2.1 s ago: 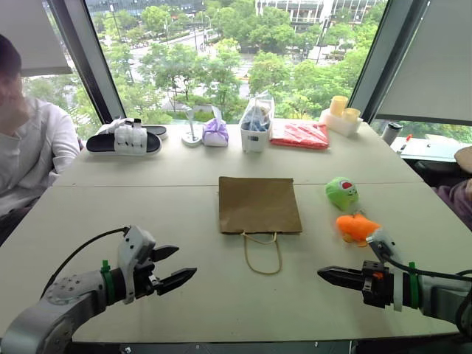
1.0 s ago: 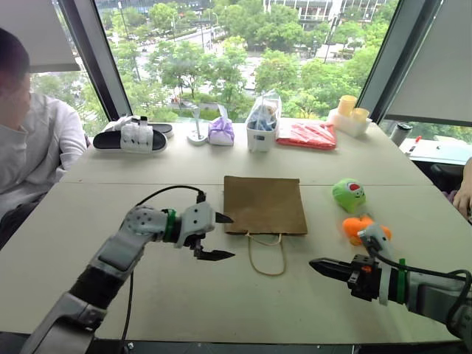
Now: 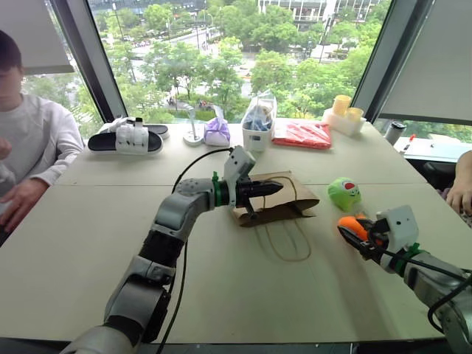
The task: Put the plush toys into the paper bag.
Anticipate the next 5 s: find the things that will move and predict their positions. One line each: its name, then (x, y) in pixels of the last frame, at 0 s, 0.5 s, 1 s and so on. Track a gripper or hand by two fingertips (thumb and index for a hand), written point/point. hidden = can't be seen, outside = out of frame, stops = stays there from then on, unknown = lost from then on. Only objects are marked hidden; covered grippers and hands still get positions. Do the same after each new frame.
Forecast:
brown paper bag: (273, 200) (272, 202) (272, 201) (273, 205) (273, 206) (272, 209) (268, 213) (268, 212) (270, 207) stops
orange plush toy: (359, 229) (361, 228) (364, 225) (349, 232) (341, 235) (341, 233) (339, 233) (338, 235) (337, 236) (341, 231) (338, 223)
left gripper: (282, 184)/(283, 187) (287, 179)/(288, 181) (288, 178)/(288, 180) (289, 183)/(289, 186) (288, 187)/(289, 189) (293, 182)/(294, 184) (298, 169)/(298, 171) (298, 172)/(298, 174) (294, 178)/(295, 180) (294, 181)/(294, 183) (293, 176)/(294, 178)
right gripper: (337, 226)/(357, 218) (344, 236)/(367, 221) (358, 229)/(366, 221) (341, 229)/(353, 220) (310, 223)/(323, 215) (277, 222)/(282, 217) (262, 222)/(273, 213) (277, 218)/(297, 208) (317, 210)/(342, 205) (328, 227)/(345, 221) (327, 217)/(334, 214)
hand on the right: (446, 204)/(457, 214) (442, 202)/(452, 212) (442, 202)/(452, 212) (440, 201)/(451, 211) (440, 201)/(451, 211) (439, 200)/(449, 210) stops

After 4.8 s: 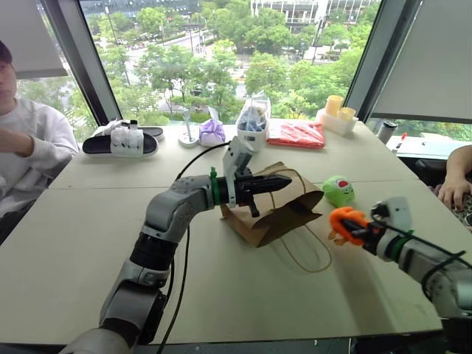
brown paper bag: (271, 205) (268, 206) (258, 211) (254, 212) (254, 207) (253, 204) (251, 201) (251, 203) (245, 206) (244, 207) (232, 207)
orange plush toy: (350, 225) (320, 221) (290, 220) (278, 218) (278, 210) (273, 205) (267, 199) (269, 202) (260, 206) (255, 210) (239, 210)
green plush toy: (337, 192) (337, 192) (337, 192) (337, 192) (339, 191) (344, 189) (349, 187) (323, 192) (284, 192) (273, 192) (256, 195)
left gripper: (291, 179)/(292, 181) (295, 170)/(296, 173) (296, 175)/(297, 177) (292, 166)/(293, 168) (285, 152)/(286, 154) (276, 144)/(277, 146) (268, 136)/(268, 138) (274, 139)/(275, 141) (282, 145)/(282, 147) (272, 132)/(273, 134) (254, 126)/(255, 128)
right gripper: (340, 221)/(347, 218) (308, 212)/(315, 209) (277, 222)/(283, 213) (283, 217)/(298, 209) (324, 192)/(344, 190) (331, 189)/(347, 185) (339, 187)/(351, 180) (316, 190)/(322, 186) (274, 191)/(279, 187) (267, 199)/(269, 181) (250, 208)/(258, 183)

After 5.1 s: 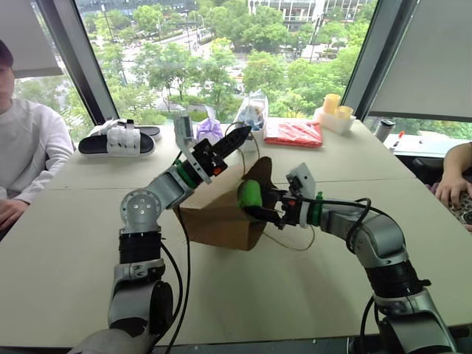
brown paper bag: (227, 206) (236, 206) (233, 206) (236, 206) (274, 205) (276, 226) (273, 233) (280, 233) (283, 233) (285, 234) (295, 235)
orange plush toy: (235, 209) (240, 211) (237, 212) (241, 211) (274, 213) (273, 231) (272, 237) (280, 237) hidden hidden hidden
green plush toy: (251, 196) (255, 195) (251, 198) (254, 196) (280, 189) (279, 207) (276, 214) (284, 215) (284, 214) hidden hidden
left gripper: (250, 126)/(251, 128) (246, 126)/(248, 128) (248, 128)/(249, 131) (248, 130)/(250, 132) (248, 129)/(249, 131) (247, 158)/(249, 160) (229, 179)/(232, 182) (221, 229)/(232, 246) (257, 240)/(268, 277) (272, 227)/(288, 258) (276, 231)/(281, 240)
right gripper: (244, 209)/(255, 185) (268, 189)/(285, 179) (311, 223)/(313, 221) (298, 217)/(301, 215) (318, 167)/(320, 165) (296, 187)/(298, 185) (310, 227)/(319, 224) (299, 251)/(302, 249) (275, 241)/(278, 240) (278, 239)/(280, 237) (293, 234)/(296, 233)
hand on the right: (435, 197)/(445, 207) (439, 199)/(448, 209) (432, 196)/(443, 206) (434, 197)/(444, 207) (434, 197)/(445, 207) (436, 197)/(446, 208) (432, 195)/(443, 206) (442, 202)/(453, 212) stops

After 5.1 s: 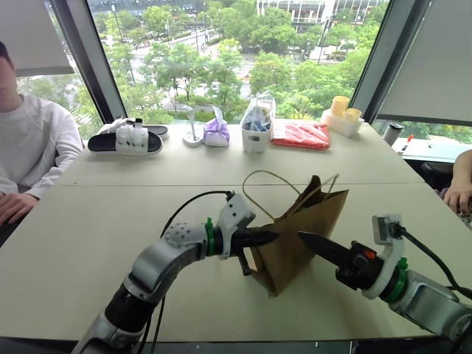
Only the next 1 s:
brown paper bag: (298, 235) (292, 218) (276, 216)
left gripper: (276, 233)/(279, 236) (263, 205)/(264, 214) (234, 197)/(235, 218)
right gripper: (297, 233)/(299, 232) (307, 243)/(309, 241) (306, 246)/(309, 245)
hand on the right: (444, 203)/(454, 212) (440, 201)/(451, 211) (435, 198)/(446, 208)

